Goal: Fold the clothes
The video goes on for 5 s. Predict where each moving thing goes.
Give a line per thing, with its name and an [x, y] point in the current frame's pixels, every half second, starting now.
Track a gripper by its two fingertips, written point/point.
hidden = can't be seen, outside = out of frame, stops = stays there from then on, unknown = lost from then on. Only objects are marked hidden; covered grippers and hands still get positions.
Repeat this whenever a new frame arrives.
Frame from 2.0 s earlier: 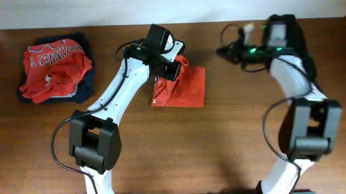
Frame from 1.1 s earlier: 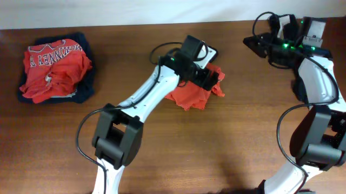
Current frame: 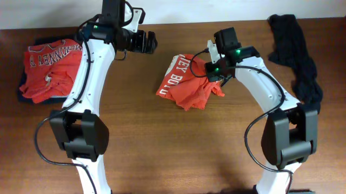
robot's left gripper: [133, 41]/[156, 44] [133, 42]/[156, 44] [133, 43]/[156, 45] [133, 43]/[156, 46] [133, 43]/[156, 46] [133, 47]/[156, 50] [147, 49]/[169, 55] [196, 72]/[213, 89] [199, 75]/[216, 89] [202, 82]/[213, 91] [201, 86]/[202, 87]
robot's right gripper: [209, 74]/[216, 72] [206, 76]/[215, 73] [203, 77]/[213, 72] [209, 55]/[212, 54] [213, 61]/[216, 61] [211, 69]/[229, 73] [230, 57]/[247, 68] [262, 54]/[278, 69] stops

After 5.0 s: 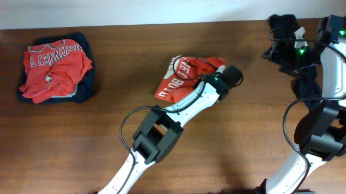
red T-shirt with white lettering: [189, 79] [170, 61] [137, 45] [91, 31] [70, 23] [58, 21] [57, 35] [55, 50] [60, 59] [60, 63] [59, 63]
robot's left gripper: [201, 86]/[202, 87] [174, 57]/[175, 59] [153, 37]/[153, 39] [106, 21]/[107, 23] [43, 23]/[45, 26] [42, 14]/[43, 17] [40, 26]/[41, 28] [45, 52]/[47, 54] [53, 63]/[61, 82] [51, 61]/[70, 73] [60, 63]/[77, 68]
robot's right gripper: [261, 56]/[278, 69] [261, 56]/[278, 69] [261, 56]/[279, 68] [261, 56]/[278, 68] [257, 58]/[274, 70] [246, 58]/[264, 69] [245, 58]/[263, 69] [244, 58]/[262, 69] [241, 58]/[259, 68] stops

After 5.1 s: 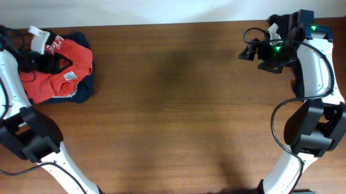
robot's left gripper: [60, 60]/[74, 63] [67, 63]/[67, 63] [66, 56]/[66, 56] [45, 30]/[51, 29] [86, 27]/[110, 31] [90, 26]/[118, 32] stops
robot's right gripper: [239, 57]/[257, 66] [239, 57]/[257, 66] [241, 52]/[259, 61] [276, 17]/[306, 23] [296, 17]/[335, 21] [296, 17]/[334, 21] [308, 67]/outside [285, 90]/[330, 86] [248, 112]/[279, 105] [244, 117]/[272, 115] [246, 117]/[274, 116]

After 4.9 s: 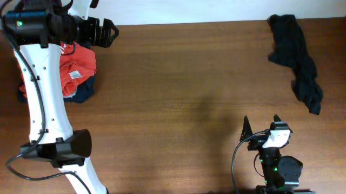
robot's left gripper: [90, 26]/[118, 33] [90, 26]/[118, 33] [90, 30]/[118, 35] [103, 12]/[134, 30] [112, 71]/[139, 87] [108, 110]/[136, 123] [107, 118]/[135, 130] stops

